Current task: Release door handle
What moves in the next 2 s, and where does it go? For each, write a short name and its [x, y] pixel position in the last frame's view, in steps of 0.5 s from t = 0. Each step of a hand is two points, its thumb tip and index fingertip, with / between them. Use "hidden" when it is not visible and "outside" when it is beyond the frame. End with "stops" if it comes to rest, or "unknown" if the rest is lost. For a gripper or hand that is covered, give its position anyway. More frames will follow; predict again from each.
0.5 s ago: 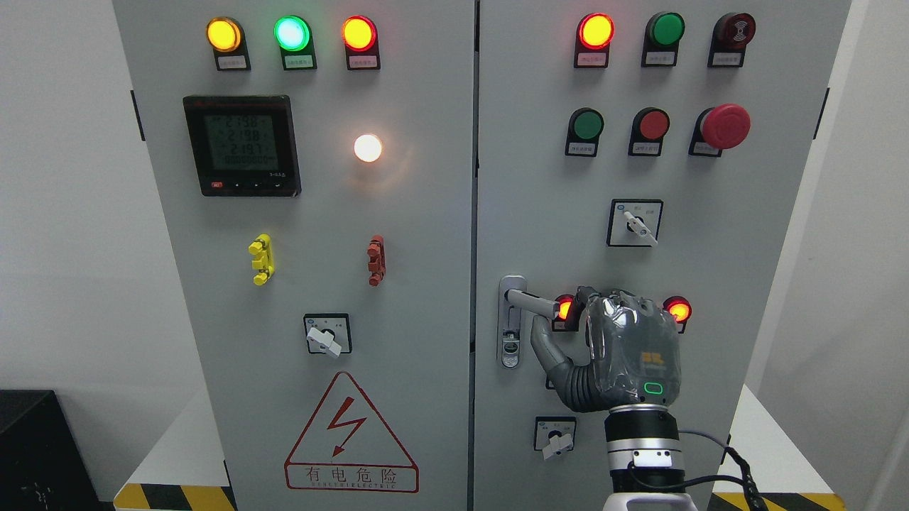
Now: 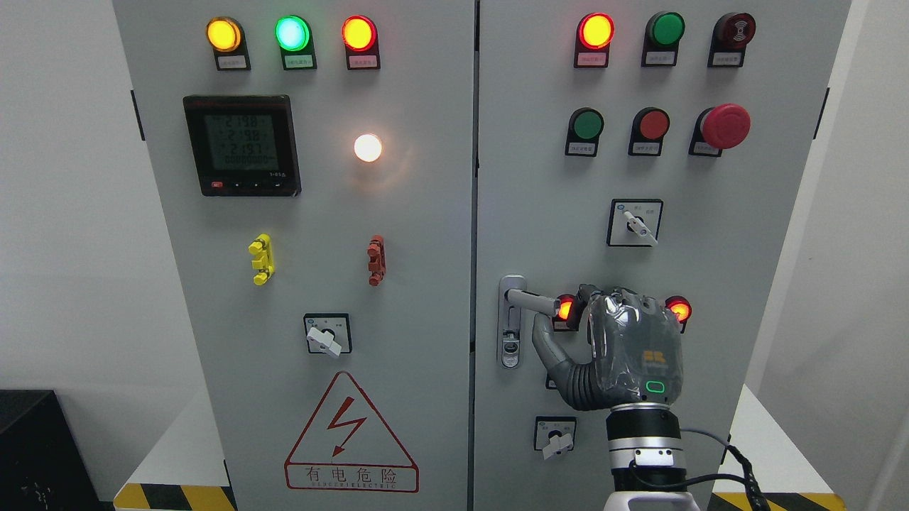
grey five-fingered robot hand: [540, 317]/[572, 324] [541, 318]/[574, 325] [544, 331]/[572, 338] [562, 348]/[587, 342] [584, 365]/[606, 333]

